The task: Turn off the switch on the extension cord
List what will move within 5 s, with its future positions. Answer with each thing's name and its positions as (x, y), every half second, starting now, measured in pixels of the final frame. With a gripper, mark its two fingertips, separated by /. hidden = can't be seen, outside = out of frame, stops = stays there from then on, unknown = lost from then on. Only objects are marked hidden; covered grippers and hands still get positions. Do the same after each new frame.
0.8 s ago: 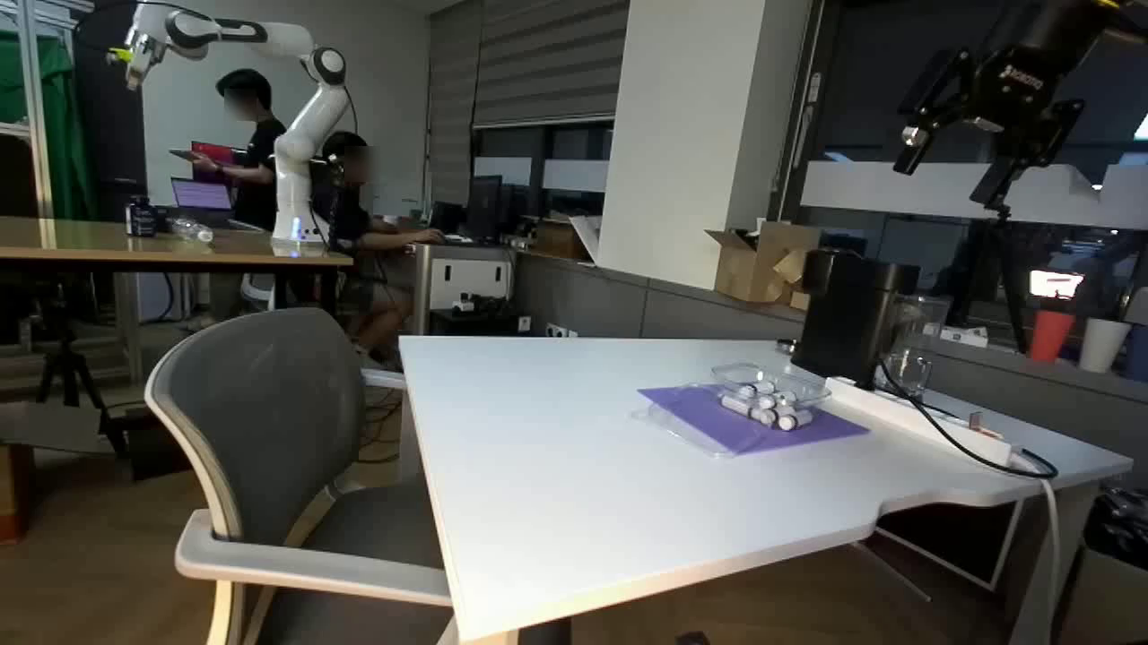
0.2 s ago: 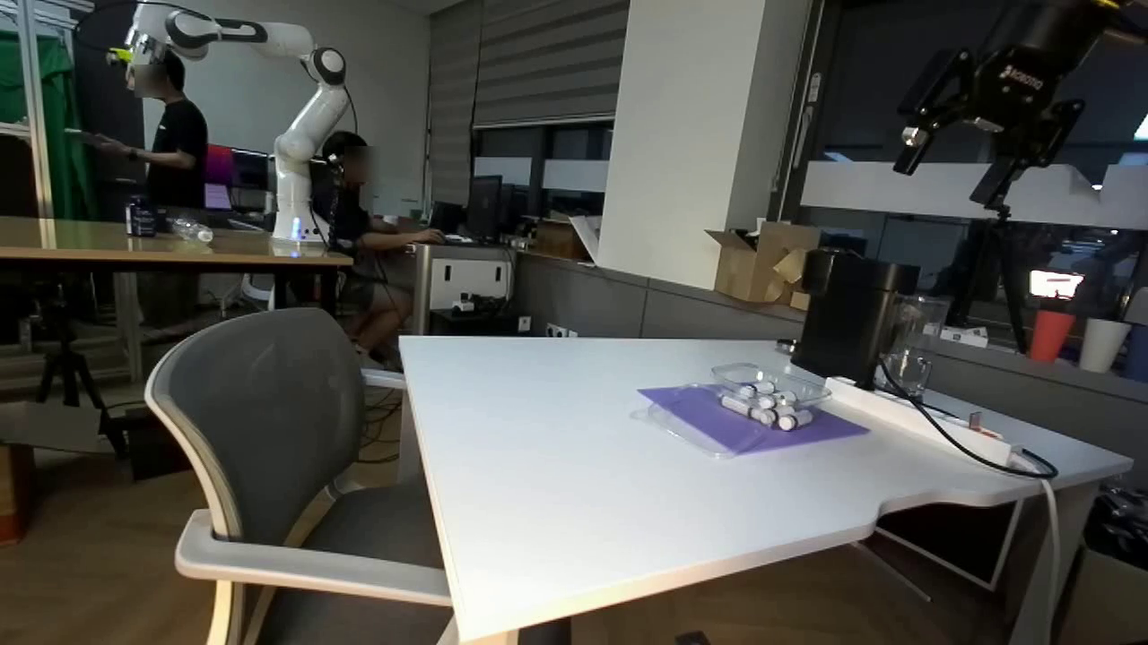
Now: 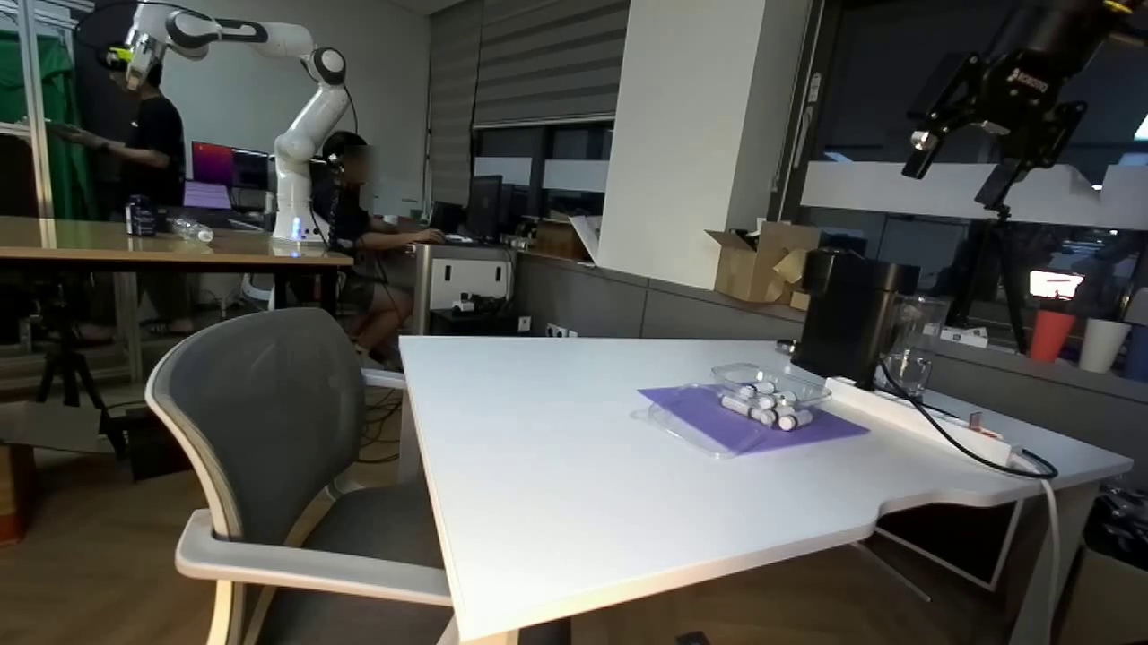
gripper: (981, 199)/(914, 175) (1081, 202)/(1039, 200) (1070, 202)/(1027, 205) (1083, 201)/(1038, 207) (1127, 251)/(1082, 265) (1028, 323)/(1019, 329) (1023, 333)/(1020, 336) (1027, 357)/(1027, 357) (1015, 394)/(1015, 394) (999, 407)/(999, 407) (1005, 419)/(1005, 419)

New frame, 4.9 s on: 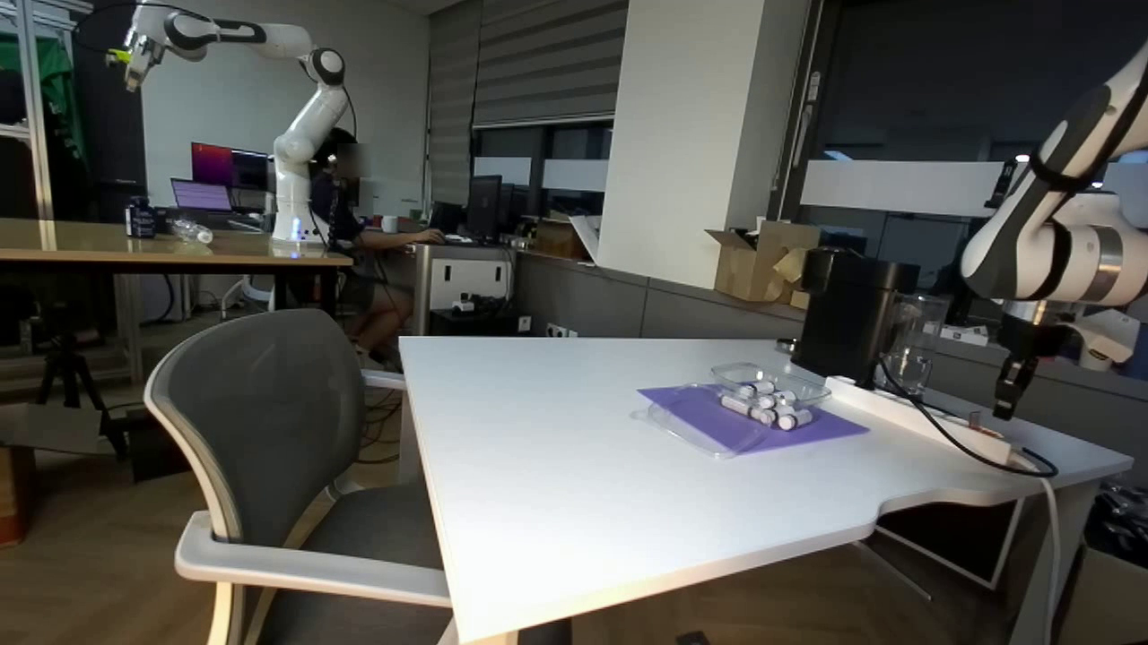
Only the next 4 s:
gripper: (1003, 414)/(1003, 414) (1006, 425)/(1005, 425) (1003, 430)/(1003, 430) (994, 430)/(994, 430) (993, 431)/(993, 431) (994, 433)/(994, 433) (985, 425)/(985, 425) (997, 352)/(996, 352) (1021, 336)/(1012, 341)

